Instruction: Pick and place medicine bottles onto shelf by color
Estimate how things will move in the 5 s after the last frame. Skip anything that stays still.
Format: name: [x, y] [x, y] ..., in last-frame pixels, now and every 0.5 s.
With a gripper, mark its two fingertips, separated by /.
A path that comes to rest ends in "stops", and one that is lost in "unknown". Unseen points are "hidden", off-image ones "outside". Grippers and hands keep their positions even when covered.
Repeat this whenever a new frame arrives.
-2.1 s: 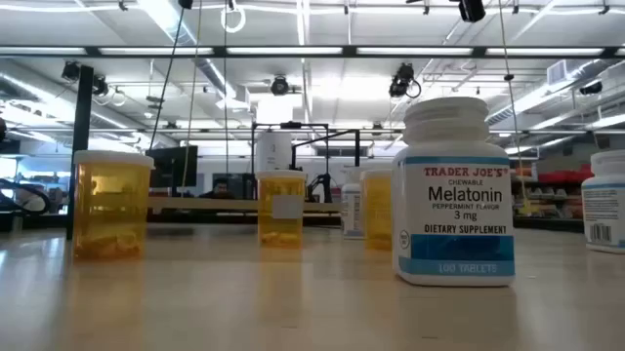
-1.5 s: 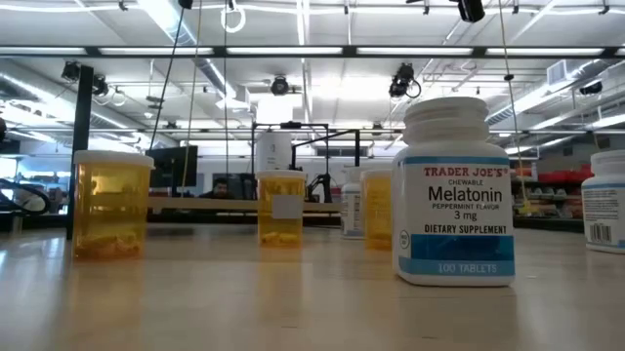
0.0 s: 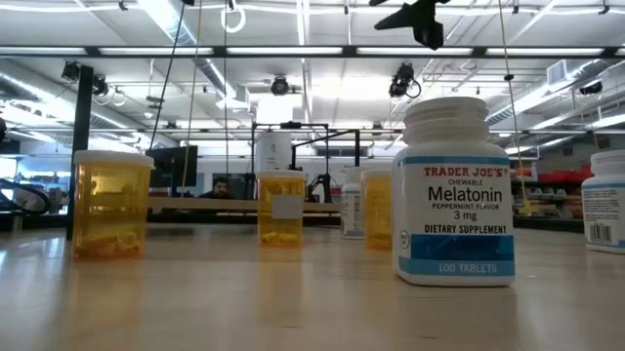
white bottle with blue label: [358, 203] [358, 203] [358, 203] [358, 203] [358, 203] [358, 203] [358, 203] [357, 203] [356, 203] [346, 186] [321, 142]
robot's right gripper: [370, 5]/[374, 27] outside/[371, 23] [376, 23]/[380, 53] [364, 88]/[366, 107] [363, 147]/[357, 156] [370, 174]/[365, 179] [375, 185]/[371, 188] [366, 180]/[364, 184] [359, 179]/[358, 182] [332, 145]/[335, 151] [309, 107]/[320, 115]

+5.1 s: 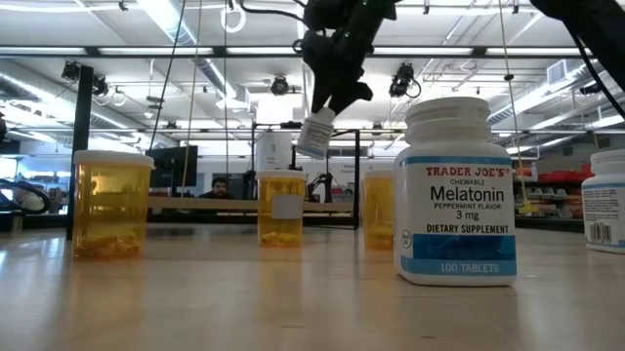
white bottle with blue label: [315, 134] [303, 127] [316, 151] [311, 162] [313, 176] [319, 178] stops
robot's left gripper: outside outside outside outside outside outside outside [303, 71]/[323, 57] [313, 133]/[342, 126] [313, 157]/[343, 157] [309, 159]/[337, 159]
robot's right gripper: [313, 109]/[324, 118] [302, 101]/[314, 112] [314, 128]/[326, 135] [308, 139]/[321, 145] [306, 138]/[321, 145] [302, 128]/[318, 136] [317, 42]/[331, 55] outside outside outside outside

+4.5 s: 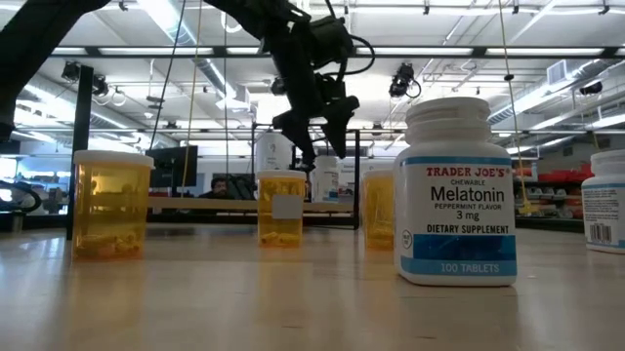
robot's left gripper: [313, 157]/[343, 157] [309, 159]/[337, 159] [304, 170]/[331, 171] [299, 173]/[326, 175] [293, 177]/[312, 179] [292, 177]/[307, 180] [294, 151]/[315, 150] [310, 133]/[337, 132] [319, 139]/[339, 136] [317, 159]/[339, 155] [314, 174]/[335, 172]

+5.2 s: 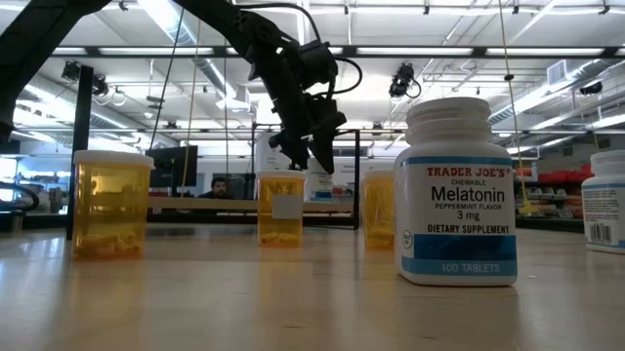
robot's left gripper: [315, 174]/[332, 173] [313, 176]/[325, 175] [305, 182]/[316, 182] [290, 184]/[305, 186] [279, 175]/[293, 176] [280, 121]/[285, 105] [303, 112]/[292, 86] [292, 171]/[280, 159] [285, 193]/[271, 183] [285, 191]/[274, 185] [284, 191]/[280, 185]

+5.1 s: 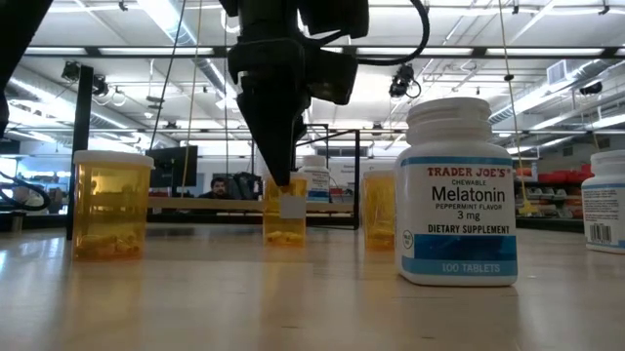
amber pill bottle with square sticker: [285, 209] [276, 160] [274, 154] [274, 155] [278, 169] [279, 182] [282, 185] stops
robot's left gripper: [284, 190]/[282, 184] [273, 147]/[273, 137] [262, 135]/[267, 130] [269, 144]/[277, 142] [272, 160]/[283, 157] [275, 176]/[286, 175] [278, 175]/[291, 174] [273, 163]/[288, 161] [268, 127]/[287, 120] [276, 76]/[300, 52] [313, 46]/[330, 6]

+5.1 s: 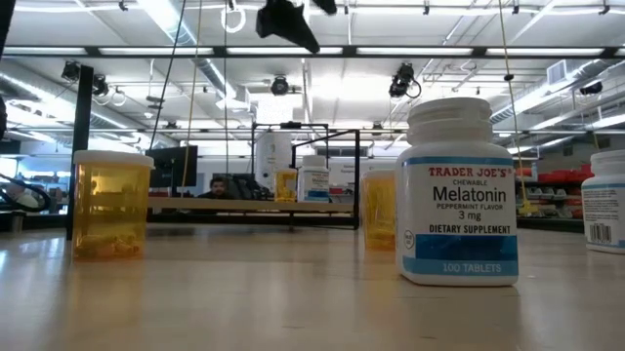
amber pill bottle with white cap: [386, 210] [386, 210] [386, 210] [386, 210] [386, 210] [386, 210] [386, 210] [386, 210] [388, 208] [384, 211] [374, 219]
robot's left gripper: [317, 53]/[332, 16] [383, 92]/[401, 63] [386, 148]/[410, 128] [385, 168]/[408, 147] [383, 176]/[397, 167] [388, 195]/[398, 192] [396, 147]/[413, 129] [387, 133]/[393, 126] [394, 155]/[394, 155] [399, 181]/[399, 181] [349, 150]/[349, 150]

